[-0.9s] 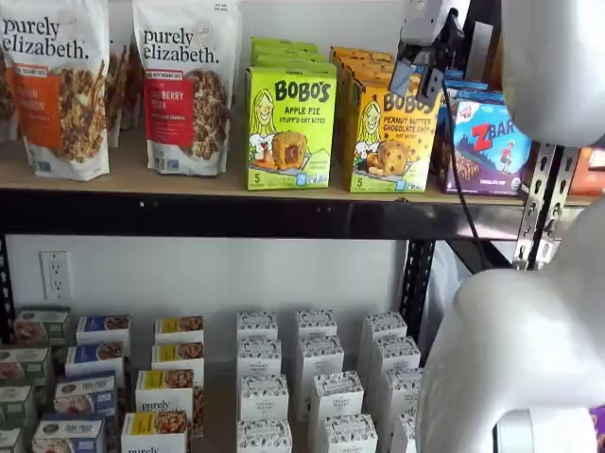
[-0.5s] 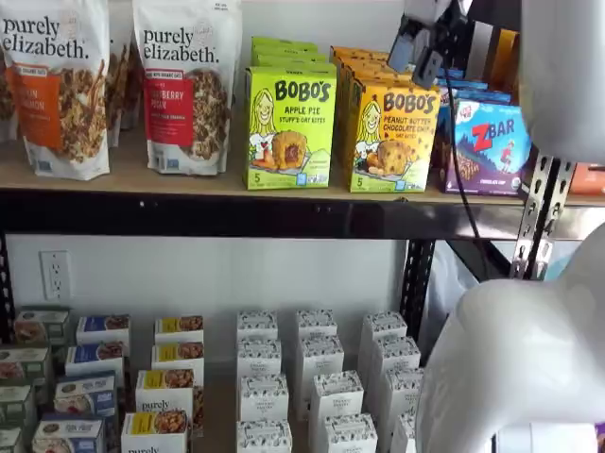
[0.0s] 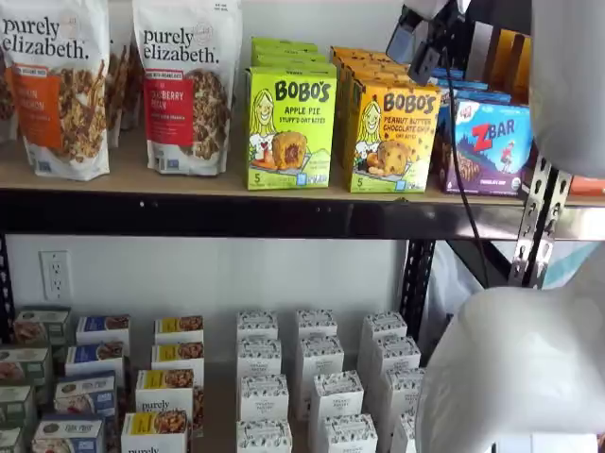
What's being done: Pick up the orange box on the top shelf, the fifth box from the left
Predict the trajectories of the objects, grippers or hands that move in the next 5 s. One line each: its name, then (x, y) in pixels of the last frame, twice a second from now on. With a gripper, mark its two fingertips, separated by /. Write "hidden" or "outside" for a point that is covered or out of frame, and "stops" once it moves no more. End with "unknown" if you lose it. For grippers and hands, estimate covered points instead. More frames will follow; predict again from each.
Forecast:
robot gripper: (394, 59)/(416, 82) (394, 62)/(410, 95) (399, 62)/(413, 97) (403, 65)/(417, 101) (405, 78)/(422, 110) (408, 86)/(426, 118) (407, 89)/(424, 123) (407, 91)/(422, 123) (408, 94)/(421, 123) (409, 98)/(418, 123) (408, 98)/(417, 123)

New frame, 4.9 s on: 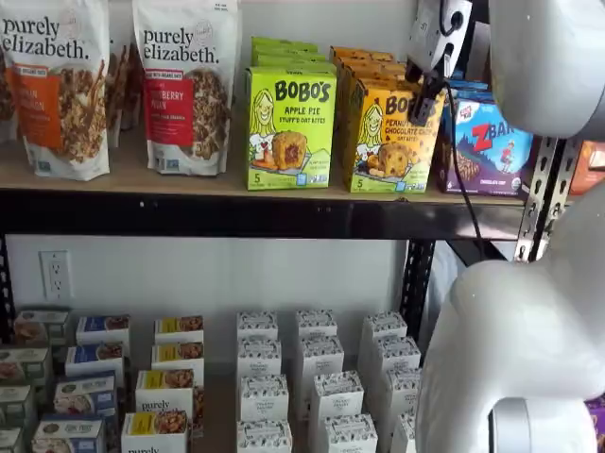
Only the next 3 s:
orange Bobo's oat bites box: (394, 136) (393, 136) (393, 134) (397, 138) (409, 151) (421, 164) (428, 172)
robot gripper: (408, 98)/(417, 123) (406, 99)/(415, 123) (406, 97)/(414, 121) (412, 100)/(419, 124) (425, 110)/(433, 134) (438, 120)/(448, 145) (446, 126)/(457, 151)

